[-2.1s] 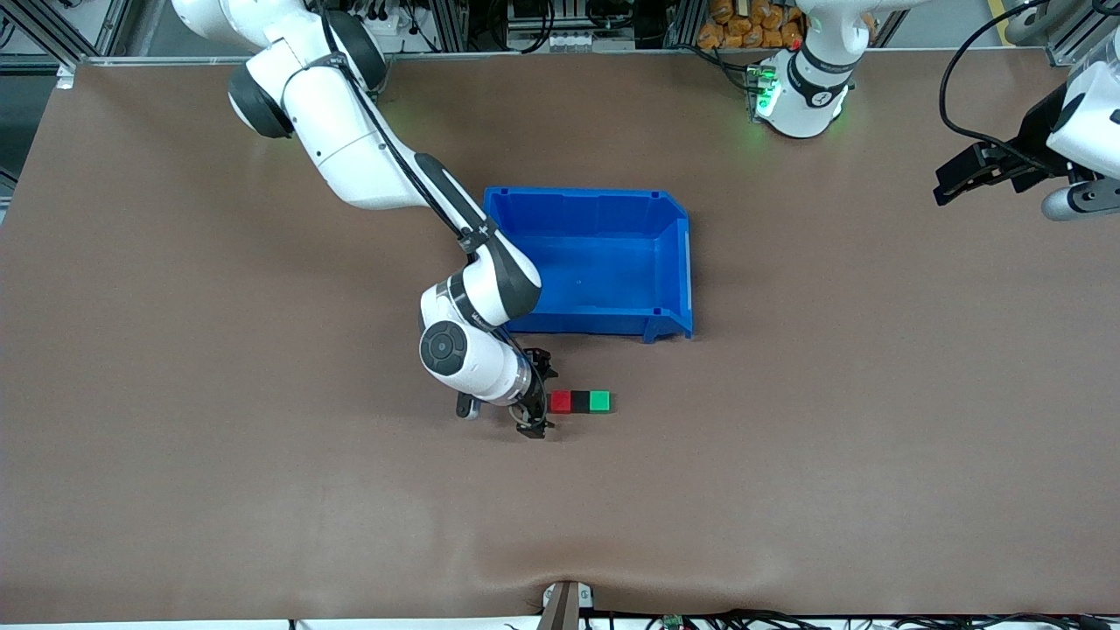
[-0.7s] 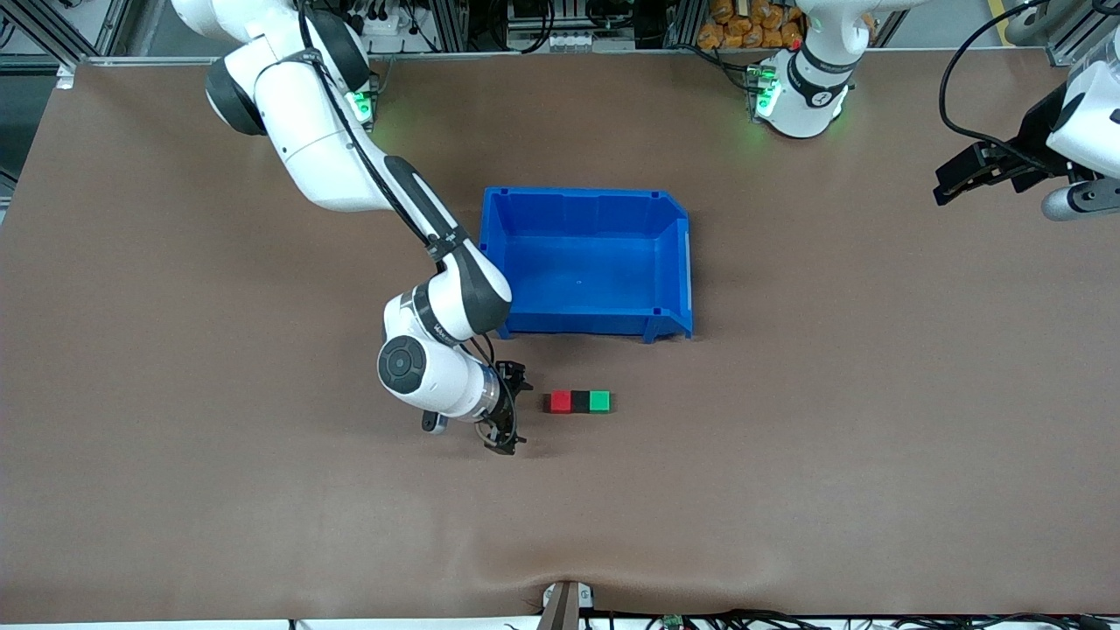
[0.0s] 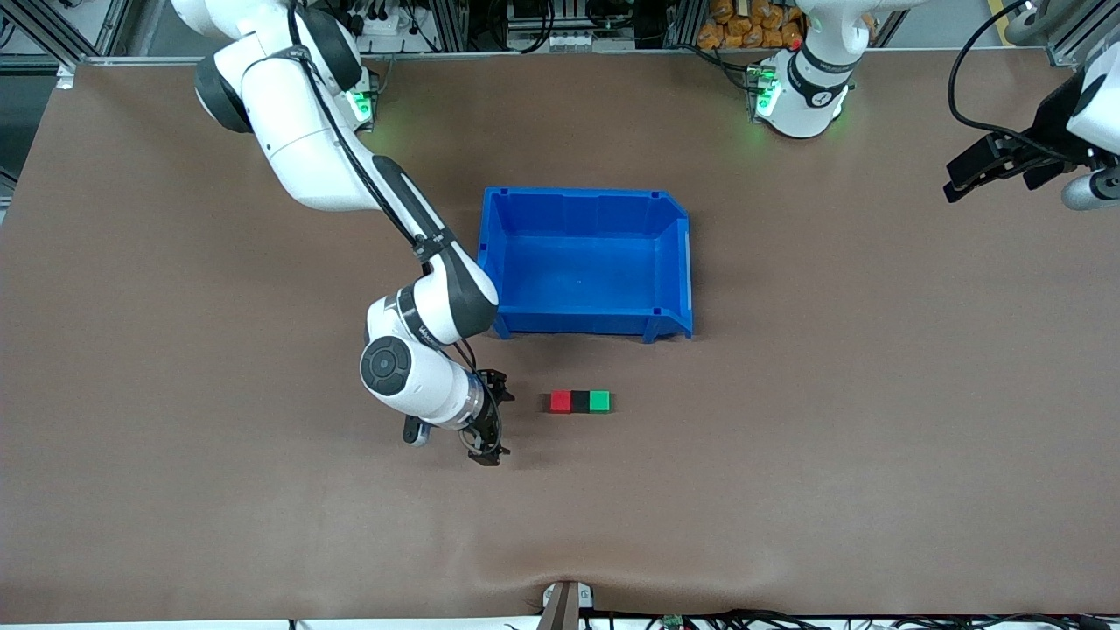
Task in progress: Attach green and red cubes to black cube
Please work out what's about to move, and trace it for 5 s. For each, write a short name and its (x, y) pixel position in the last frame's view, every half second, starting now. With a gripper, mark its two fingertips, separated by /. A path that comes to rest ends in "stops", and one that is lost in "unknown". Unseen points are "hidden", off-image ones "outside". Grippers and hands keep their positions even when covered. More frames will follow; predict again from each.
left gripper: (515, 397)/(509, 452) (507, 399)/(505, 453) (491, 396)/(490, 452) (463, 382)/(469, 438) (437, 372)/(451, 428) (411, 364)/(429, 420) (378, 354)/(402, 410) (348, 343)/(376, 397) (316, 335)/(346, 390) (277, 330)/(312, 380) (242, 327)/(283, 374)
right gripper: (947, 170)/(949, 200) (951, 167)/(953, 198) (944, 159)/(946, 191) (939, 151)/(941, 182) stops

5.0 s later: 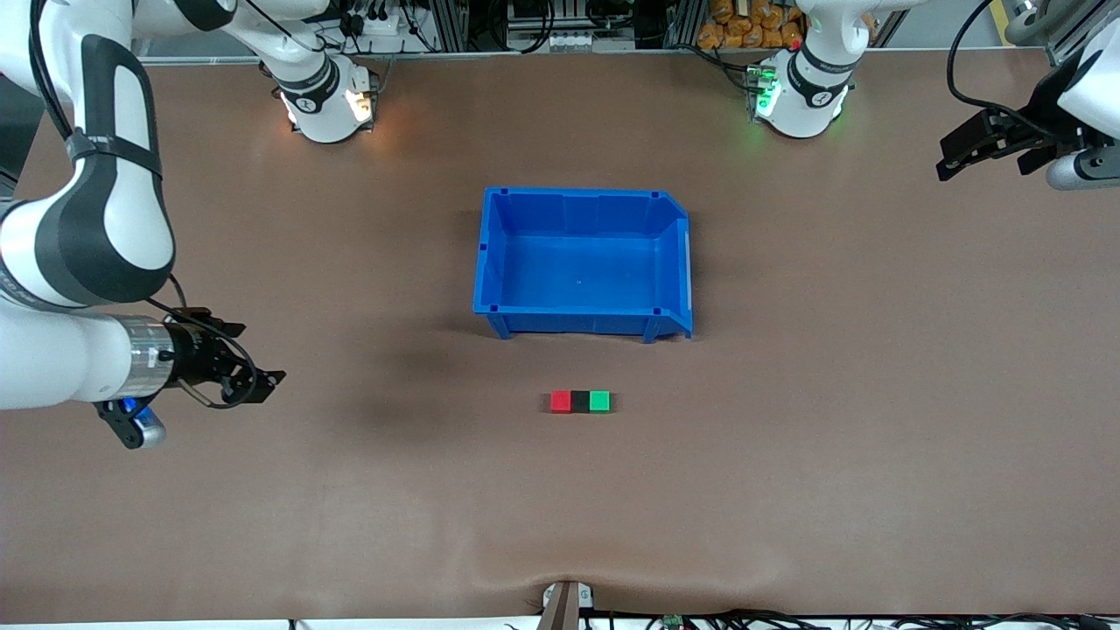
left gripper: (245, 327)/(285, 374) (206, 320)/(251, 363) (182, 315)/(228, 349) (169, 312)/(213, 339) (171, 314)/(197, 326) (169, 306)/(177, 317) (152, 287)/(157, 303) (136, 269)/(143, 288) (124, 255)/(131, 277) (118, 244)/(125, 268) (116, 235)/(123, 262)

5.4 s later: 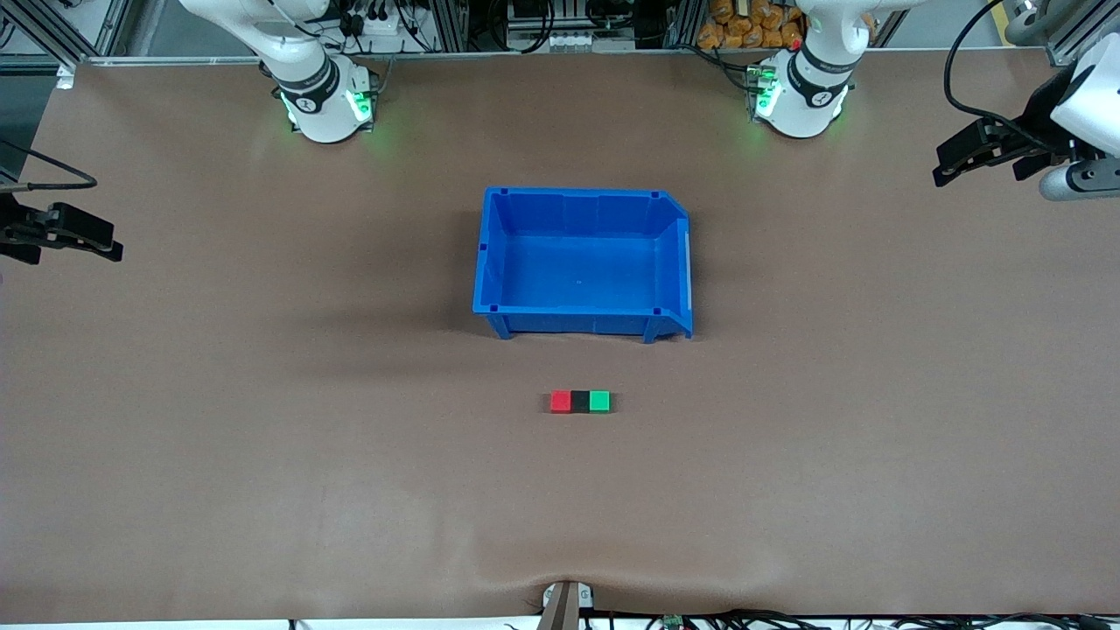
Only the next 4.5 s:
left gripper: (114, 227)/(121, 257) (120, 219)/(126, 250) (126, 211)/(132, 242) (131, 204)/(137, 236) (131, 199)/(137, 232) (131, 194)/(136, 229) (126, 189)/(132, 227) stops

